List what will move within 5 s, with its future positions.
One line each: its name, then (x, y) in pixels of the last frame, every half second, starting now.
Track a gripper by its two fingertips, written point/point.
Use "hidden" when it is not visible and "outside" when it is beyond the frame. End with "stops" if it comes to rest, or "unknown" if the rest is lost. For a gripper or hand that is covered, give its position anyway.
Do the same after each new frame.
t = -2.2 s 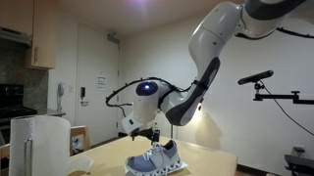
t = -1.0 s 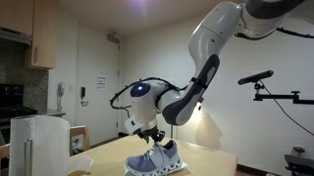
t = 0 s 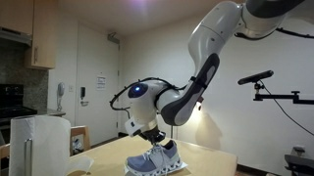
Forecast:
gripper: (153, 143)/(155, 144) (153, 140)/(153, 140) (153, 140)/(154, 140) (148, 142)/(158, 143) (144, 141)/(161, 142) (149, 143)/(158, 143) (153, 143)/(153, 143) (152, 142)/(153, 142) (152, 139)/(152, 139) (149, 138)/(155, 139) (148, 139)/(157, 140)

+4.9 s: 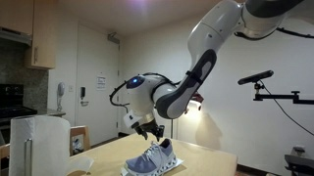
gripper: (147, 139)/(158, 140) (150, 138)/(152, 139) (153, 140)/(154, 140) (158, 142)/(159, 142) (155, 140)/(155, 140) (155, 142)/(155, 142) stops

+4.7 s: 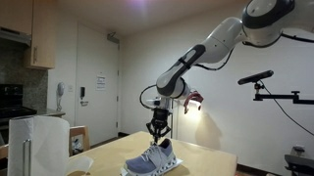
gripper: (156, 145)/(156, 145) (154, 145)/(154, 145) (152, 146)/(152, 146) (150, 146)/(150, 146) (151, 146)/(151, 146) (152, 145)/(152, 145) (152, 145)/(152, 145) (150, 148)/(150, 148) (149, 149)/(149, 149) (152, 154)/(152, 154) (155, 157)/(155, 157)

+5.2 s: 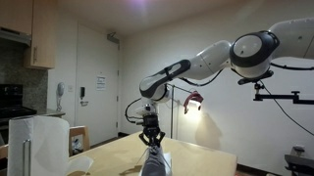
blue-gray sneaker: (154, 163) (151, 163) (151, 163) (151, 163) (151, 163) (151, 163) (150, 164) (149, 166) (150, 168) (152, 170) (152, 170)
white paper towel sheet: (155, 167) (153, 167) (152, 167) (152, 167) (151, 167) (151, 167) (150, 168) (149, 171) (148, 173) stops
gripper: (154, 156)/(154, 156) (149, 155)/(149, 155) (154, 160)/(154, 160) (153, 159)/(153, 159) (147, 152)/(147, 152) (145, 149)/(145, 149) (149, 155)/(149, 155) (152, 156)/(152, 156) (157, 148)/(158, 148) (164, 141)/(164, 141) (161, 154)/(166, 153)

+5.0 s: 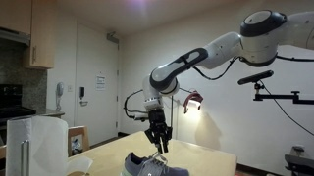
blue-gray sneaker: (152, 170) (151, 170) (149, 171) (142, 172) (138, 173) (135, 174) (131, 174) stops
gripper: (161, 154)/(166, 153) (156, 166)/(171, 160) (154, 170)/(172, 160) (147, 173)/(166, 163) (139, 173)/(159, 163) (137, 172)/(158, 163) outside/(161, 166) (137, 169)/(160, 165) (138, 152)/(160, 156) (147, 172)/(170, 171) outside/(178, 171)

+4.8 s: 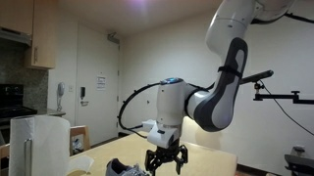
gripper: outside/(176, 173) (153, 174)/(175, 169) outside/(174, 169) outside/(170, 169) (138, 172)/(159, 162) (136, 167)/(152, 160) (141, 167)/(145, 166) (142, 163)/(142, 163) (144, 160)/(145, 160) (132, 144)/(133, 144) (111, 122)/(112, 122)

